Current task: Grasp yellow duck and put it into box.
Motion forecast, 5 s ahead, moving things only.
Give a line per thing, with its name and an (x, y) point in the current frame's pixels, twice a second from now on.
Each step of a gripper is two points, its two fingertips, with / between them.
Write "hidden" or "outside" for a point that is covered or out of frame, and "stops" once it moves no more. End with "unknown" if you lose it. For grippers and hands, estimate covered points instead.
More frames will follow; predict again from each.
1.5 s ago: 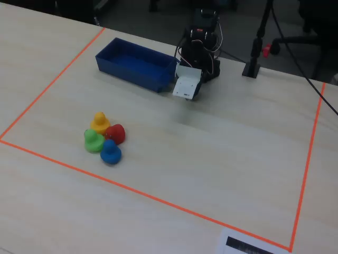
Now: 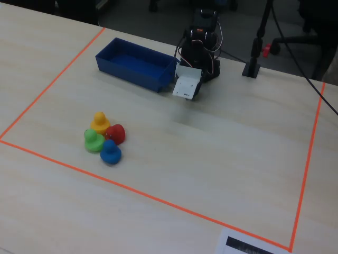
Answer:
black robot gripper: (187, 99)/(190, 100) (187, 99)/(190, 100) (187, 99)/(190, 100) (173, 96)/(177, 97) (126, 74)/(129, 77) (100, 79)/(102, 88) (96, 96)/(101, 106) (98, 107)/(105, 118) (98, 114)/(106, 127) (97, 118)/(103, 131) (96, 120)/(98, 131)

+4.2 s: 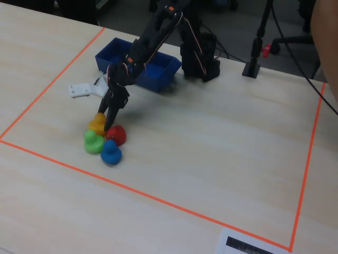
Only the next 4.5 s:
yellow rubber duck: (98, 124) (96, 124) (100, 108) (114, 67) (120, 55) (127, 54) (129, 66) stops
black robot gripper: (98, 116)/(106, 131) (96, 118)/(101, 131) (101, 104)/(103, 115) (114, 64)/(116, 75) (119, 52)/(121, 61) (119, 50)/(124, 52) (113, 50)/(119, 47) (127, 49)/(129, 52) (160, 77)/(163, 78) (186, 99)/(190, 100)

